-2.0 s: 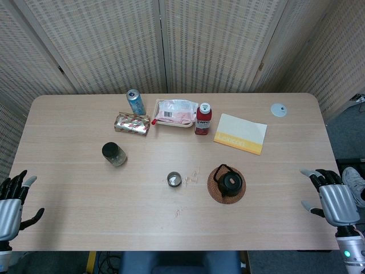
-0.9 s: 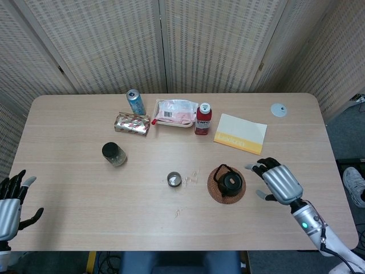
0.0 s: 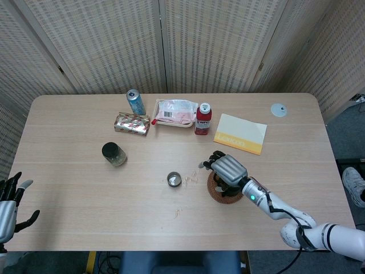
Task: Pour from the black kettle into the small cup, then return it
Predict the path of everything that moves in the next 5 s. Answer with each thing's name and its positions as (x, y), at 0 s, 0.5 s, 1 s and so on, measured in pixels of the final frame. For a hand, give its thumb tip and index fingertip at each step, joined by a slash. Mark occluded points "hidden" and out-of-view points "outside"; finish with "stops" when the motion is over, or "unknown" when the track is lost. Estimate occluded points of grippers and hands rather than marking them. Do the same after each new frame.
black kettle: (229, 182) (229, 182) (230, 182) (231, 184) (232, 185) (234, 186) (234, 186) (236, 186) (232, 184) (220, 175) (220, 175)
round woven coaster: (226, 185) (226, 185) (227, 185) (229, 186) (229, 186) (229, 186) (229, 186) (229, 186) (226, 184) (216, 174) (216, 174)
right robot hand: (216, 189)/(200, 166) (217, 191)/(202, 170) (218, 191)/(204, 171) (221, 192)/(207, 172) (225, 192)/(212, 172) (240, 199)/(225, 178) (254, 203)/(234, 182) (260, 197)/(245, 170) (250, 193)/(232, 166) (238, 186)/(218, 159) (242, 191)/(222, 164)

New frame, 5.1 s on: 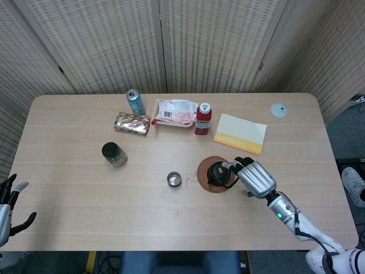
left robot hand: (35, 213)/(27, 183) (33, 215)/(25, 185) (33, 215)/(25, 186) (32, 216)/(24, 186) (33, 216)/(25, 187) (31, 217)/(22, 187) stops
right robot hand: (242, 192)/(222, 164) (240, 195)/(220, 170) (240, 199)/(221, 176) (232, 203)/(222, 180) (229, 202)/(222, 179) (227, 203)/(222, 182) (228, 203)/(225, 184) (229, 202)/(226, 184) (230, 204)/(227, 185) (230, 205)/(229, 186) (232, 207)/(230, 186)

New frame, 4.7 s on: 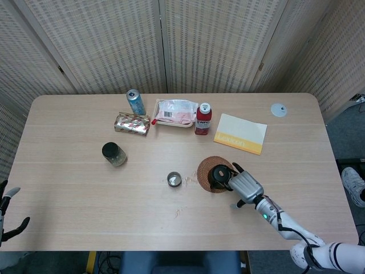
black kettle: (221, 177) (221, 178) (221, 178) (220, 178) (223, 182) (223, 182) (222, 180) (219, 174) (211, 168) (197, 162) (187, 159)
left robot hand: (29, 218)/(19, 188) (29, 218)/(20, 188) (27, 218)/(18, 189) (26, 218)/(17, 189) (29, 216)/(20, 187) (29, 217)/(20, 188) (29, 217)/(20, 188) (29, 218)/(20, 189) (28, 219)/(19, 190) (23, 223)/(12, 194) (18, 227)/(6, 198)
right robot hand: (233, 206)/(230, 186) (232, 208)/(230, 187) (231, 199)/(228, 184) (226, 194)/(224, 181) (214, 194)/(225, 180) (212, 186)/(224, 179) (210, 179)/(222, 177) (210, 173)/(220, 174) (199, 169)/(208, 169) (183, 167)/(190, 165) (173, 168)/(179, 164)

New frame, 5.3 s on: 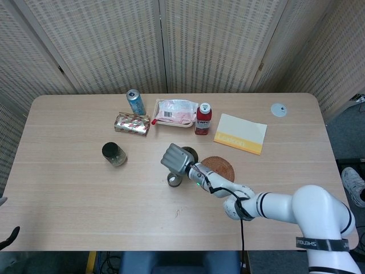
black kettle: (185, 159) (183, 157) (181, 157) (181, 156) (181, 156) (180, 156) (180, 156) (181, 158) (185, 162) (193, 163) (209, 167)
left robot hand: (19, 227)/(6, 198) (29, 225)/(20, 195) (40, 223)/(32, 194) (39, 224)/(31, 194) (39, 224)/(31, 194) (38, 224)/(30, 195) (37, 224)/(29, 195) (37, 224)/(29, 194) (39, 223)/(32, 193) (43, 221)/(38, 191) (47, 220)/(41, 191)
right robot hand: (171, 170)/(175, 164) (169, 173)/(172, 165) (169, 175)/(171, 166) (169, 175)/(170, 166) (169, 176)/(170, 167) (169, 177)/(170, 168) (169, 178)/(169, 169) (170, 177)/(171, 168) (171, 175)/(173, 168) (179, 166)/(186, 164) (196, 166)/(205, 165)

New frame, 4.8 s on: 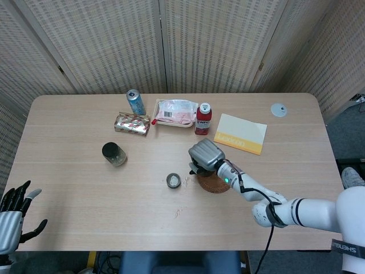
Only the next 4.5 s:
black kettle: (204, 164) (217, 171) stops
left robot hand: (46, 220)/(40, 191) (47, 220)/(42, 191) (49, 220)/(44, 191) (49, 221)/(45, 191) (50, 221)/(46, 191) (51, 221)/(46, 191) (51, 221)/(46, 191) (50, 221)/(46, 191) (51, 218)/(47, 187) (53, 215)/(49, 184)
right robot hand: (190, 164)/(200, 163) (205, 169)/(214, 167) (208, 170)/(217, 169) (208, 171)/(216, 169) (208, 178)/(214, 168) (209, 183)/(212, 166) (210, 184)/(211, 164) (210, 184)/(206, 160) (223, 173)/(215, 145) (262, 180)/(257, 150)

